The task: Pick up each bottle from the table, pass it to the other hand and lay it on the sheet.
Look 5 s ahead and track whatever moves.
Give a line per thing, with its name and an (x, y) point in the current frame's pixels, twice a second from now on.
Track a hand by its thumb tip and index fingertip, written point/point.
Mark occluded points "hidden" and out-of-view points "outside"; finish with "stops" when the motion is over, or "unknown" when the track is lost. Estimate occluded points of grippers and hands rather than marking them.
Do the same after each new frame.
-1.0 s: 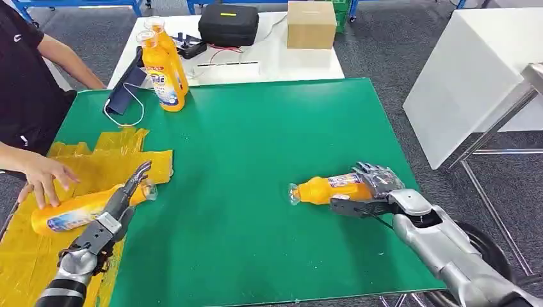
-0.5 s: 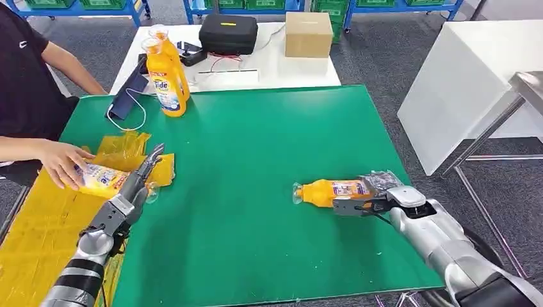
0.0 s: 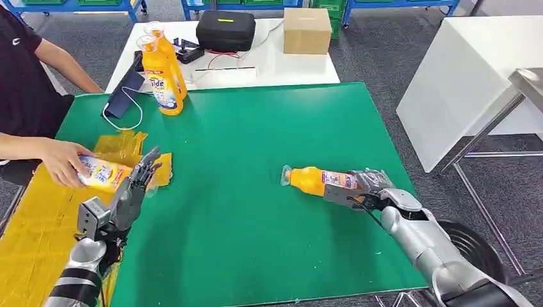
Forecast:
orange detergent bottle: (332, 183) (249, 168) (171, 160) (157, 181) (163, 187) (165, 188) (167, 189) (128, 190) (111, 207) (109, 228) (113, 220)
orange detergent bottle: (109, 176) (125, 127) (141, 87) stops
left robot hand: (156, 169)/(158, 148) (151, 192)/(147, 155) (148, 206)/(139, 165) (173, 211)/(152, 151) (173, 209)/(151, 148) (176, 207)/(157, 157) (179, 206)/(165, 160) (150, 198)/(128, 163) (143, 210)/(128, 180) (150, 230)/(145, 198) (159, 227)/(135, 183)
right robot hand: (341, 197)/(351, 172) (269, 194)/(274, 155) (206, 195)/(204, 146) (187, 211)/(189, 171) (186, 216)/(190, 179) (185, 217)/(191, 181) (185, 217)/(193, 182) (211, 211)/(224, 163) (232, 203)/(238, 154) (247, 196)/(242, 153) (248, 203)/(243, 159)
person's hand: (94, 155)/(88, 174) (115, 126)/(124, 139) (134, 100)/(156, 106) (127, 100)/(144, 115) (108, 113)/(115, 124) (102, 107)/(108, 115) (103, 106)/(111, 117) (108, 103)/(119, 110) stops

